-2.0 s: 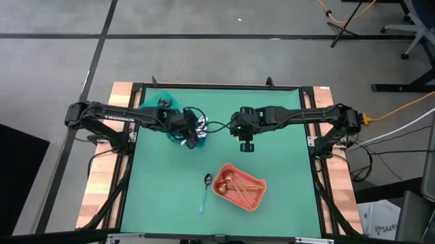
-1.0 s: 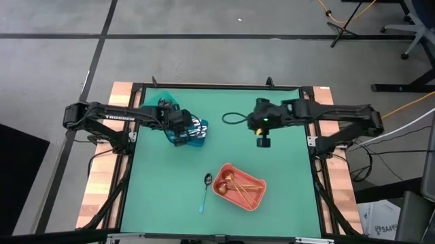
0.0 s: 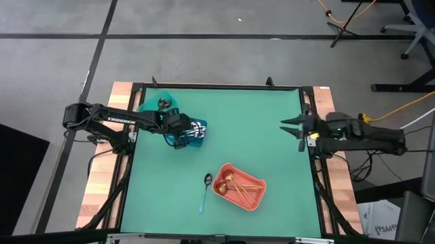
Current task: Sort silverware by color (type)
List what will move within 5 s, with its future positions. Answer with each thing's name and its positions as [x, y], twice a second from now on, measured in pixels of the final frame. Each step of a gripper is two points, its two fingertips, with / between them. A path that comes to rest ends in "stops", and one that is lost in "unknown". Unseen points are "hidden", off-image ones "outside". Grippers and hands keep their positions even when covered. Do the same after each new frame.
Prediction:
robot's left gripper: [186, 129]/[186, 129] [187, 129]/[187, 129] [188, 128]/[188, 129] [188, 129]/[188, 130] [187, 131]/[187, 132] [189, 132]/[189, 133] [189, 130]/[189, 133] [196, 126]/[197, 130] [208, 125]/[209, 128] [213, 135]/[214, 137] [215, 150]/[217, 152]
robot's right gripper: [279, 127]/[280, 123] [291, 123]/[292, 119] [279, 128]/[280, 123] [274, 131]/[275, 127] stops

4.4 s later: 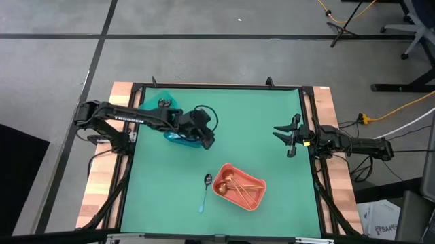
robot's left gripper: [212, 132]/[214, 134] [214, 148]/[216, 150] [215, 155]/[217, 156] [211, 168]/[214, 170] [205, 184]/[208, 186] [202, 193]/[205, 194] [206, 190]/[208, 191] stops

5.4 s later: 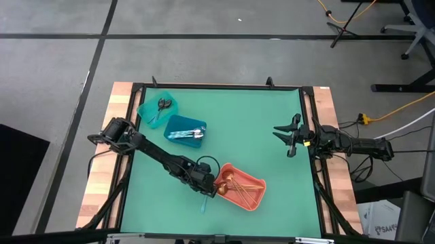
dark spoon with teal handle: [206, 192] [206, 193] [206, 193] [206, 193] [204, 192] [200, 187] [193, 172] [183, 149] [173, 126] [166, 112] [162, 110]
robot's left gripper: [206, 191]/[209, 192] [208, 192]/[210, 193] [208, 192]/[209, 193] [208, 192]/[208, 192] [207, 192]/[207, 192] [202, 187]/[202, 187] [196, 174]/[196, 174] [195, 149]/[195, 149] [192, 120]/[192, 120] [186, 105]/[186, 105] [179, 95]/[179, 95]

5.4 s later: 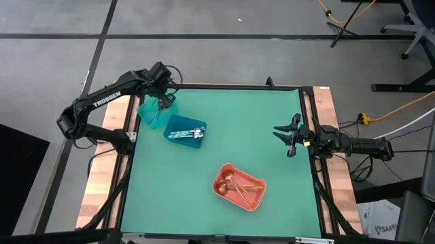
robot's left gripper: [164, 91]/[164, 91] [157, 103]/[157, 103] [158, 108]/[158, 108] [160, 110]/[160, 110] [160, 111]/[160, 111] [160, 108]/[161, 109] [165, 101]/[167, 103] [185, 95]/[186, 95] [205, 107]/[205, 107] [191, 110]/[191, 110] [178, 118]/[178, 118]

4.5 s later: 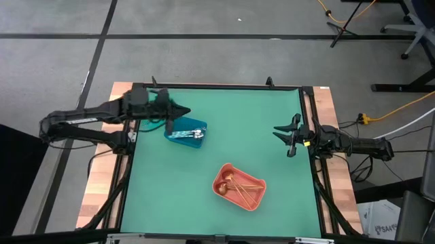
robot's left gripper: [191, 110]/[191, 110] [178, 118]/[178, 118] [174, 124]/[174, 124] [176, 129]/[176, 129] [176, 131]/[176, 131] [175, 131]/[175, 131] stops

